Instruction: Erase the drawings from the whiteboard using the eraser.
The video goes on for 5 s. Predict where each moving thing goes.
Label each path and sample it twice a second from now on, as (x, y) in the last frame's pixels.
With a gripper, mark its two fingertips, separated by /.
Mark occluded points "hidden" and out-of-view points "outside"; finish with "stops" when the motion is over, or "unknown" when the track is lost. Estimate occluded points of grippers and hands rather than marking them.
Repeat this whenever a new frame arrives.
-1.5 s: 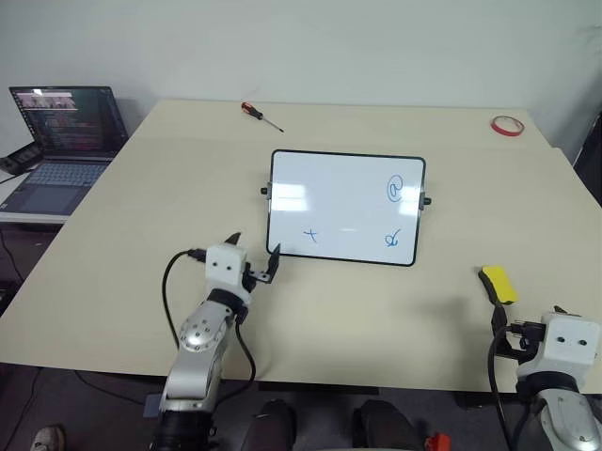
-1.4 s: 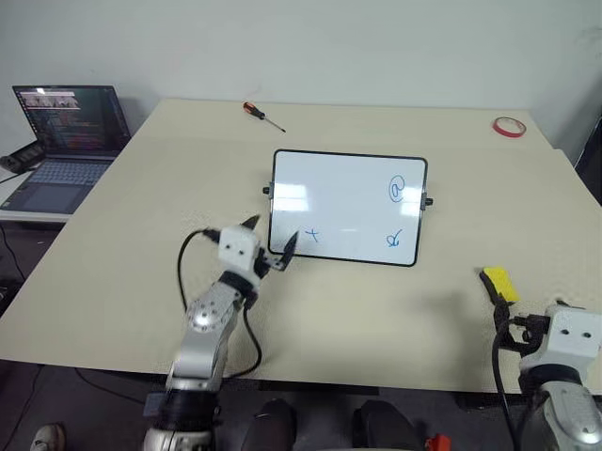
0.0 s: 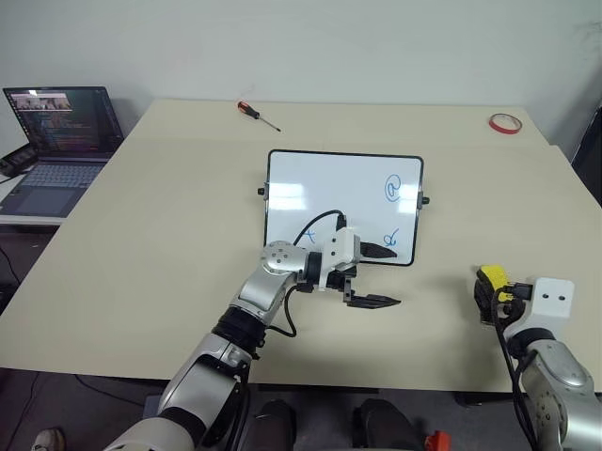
yellow and black eraser: (497, 285) (497, 284) (497, 283) (479, 249) (462, 214) (436, 197) (425, 190) (414, 183) (405, 184) (392, 191) (380, 198)
left gripper: (397, 255)/(401, 302) (396, 256)/(400, 303) (396, 256)/(400, 303) (364, 233)/(379, 273) (333, 211)/(358, 243) (329, 207)/(355, 236) (335, 203)/(361, 233) (340, 200)/(367, 230) (342, 198)/(369, 229) stops
right gripper: (477, 280)/(527, 285) (479, 279)/(517, 281) (483, 280)/(511, 281) (466, 246)/(493, 246) (448, 212)/(475, 211) (425, 197)/(449, 193) (415, 191)/(438, 187) (405, 185)/(427, 180) (396, 188)/(417, 181) (384, 195)/(404, 187) (371, 202)/(392, 193)

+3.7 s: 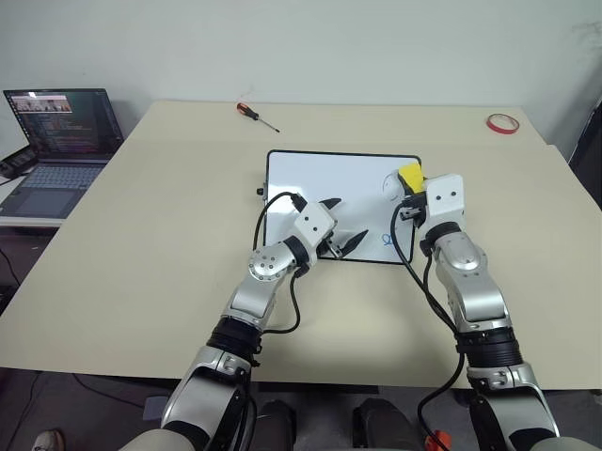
yellow and black eraser: (412, 180) (400, 187) (387, 194) (376, 200) (390, 207) (404, 214) (405, 212) (405, 216) (410, 224) (427, 233) (414, 229)
left gripper: (341, 199)/(368, 229) (342, 198)/(369, 228) (343, 197)/(370, 227) (343, 195)/(371, 226) (343, 197)/(370, 228) (343, 198)/(370, 229) (346, 200)/(373, 230) (345, 203)/(371, 234) (344, 207)/(370, 239) (330, 238)/(355, 270) (331, 239)/(356, 272)
right gripper: (404, 183)/(424, 178) (391, 191)/(412, 184) (379, 198)/(399, 190) (368, 205)/(388, 195) (382, 212)/(402, 202) (396, 219)/(416, 209) (398, 217)/(418, 208) (398, 221)/(418, 212) (402, 228)/(423, 218) (416, 237)/(439, 228) (404, 234)/(427, 223)

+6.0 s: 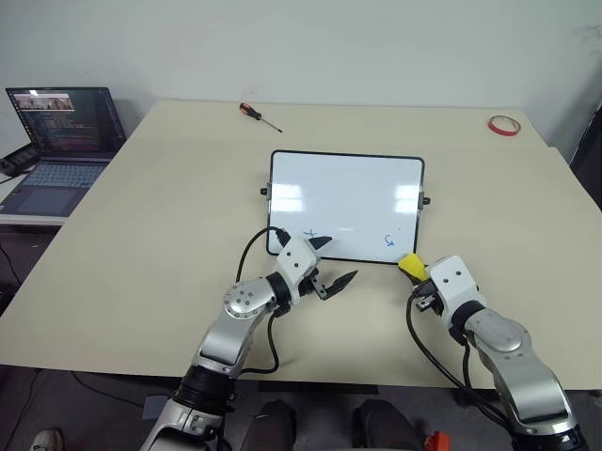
yellow and black eraser: (415, 270) (413, 257) (412, 249) (402, 240) (396, 241) (413, 250) (404, 238) (361, 222) (319, 220) (315, 236) (329, 241)
left gripper: (332, 238)/(357, 271) (334, 236)/(359, 269) (334, 235)/(360, 268) (334, 235)/(360, 268) (329, 238)/(356, 270) (327, 239)/(354, 271) (288, 246)/(321, 269) (266, 251)/(303, 266) (271, 250)/(309, 265) (275, 250)/(310, 266) (279, 249)/(313, 266)
right gripper: (407, 275)/(426, 265) (406, 263)/(425, 252) (404, 255)/(423, 245) (394, 245)/(413, 235) (389, 248)/(407, 236) (406, 257)/(424, 245) (398, 246)/(416, 233) (355, 229)/(372, 215) (314, 228)/(329, 213) (312, 244)/(323, 228) (325, 249)/(337, 233)

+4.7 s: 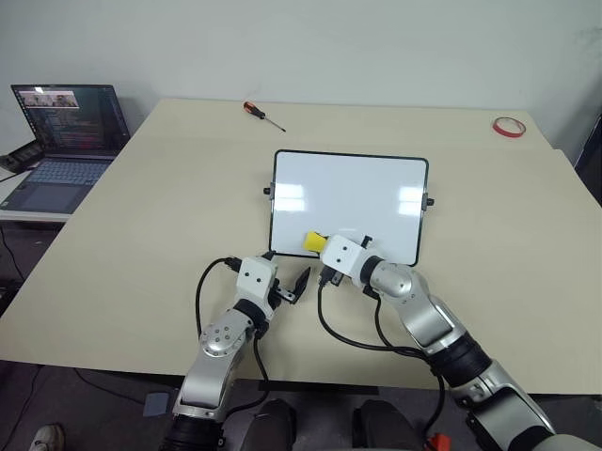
yellow and black eraser: (321, 245) (334, 238) (346, 239) (358, 241) (396, 248) (468, 268) (474, 269) (469, 270) stops
left gripper: (276, 251)/(310, 267) (281, 248)/(315, 265) (283, 247)/(317, 264) (285, 246)/(319, 263) (316, 245)/(342, 270) (388, 248)/(396, 289) (405, 255)/(408, 299) (399, 255)/(403, 299) (376, 240)/(385, 280) (298, 232)/(325, 258) (233, 256)/(273, 267)
right gripper: (318, 254)/(328, 237) (330, 246)/(342, 230) (342, 247)/(355, 232) (353, 249)/(367, 234) (390, 255)/(408, 244) (458, 274)/(483, 272) (462, 274)/(489, 273) (457, 273)/(483, 273) (465, 263)/(516, 266) (494, 266)/(551, 272) (498, 287)/(556, 293)

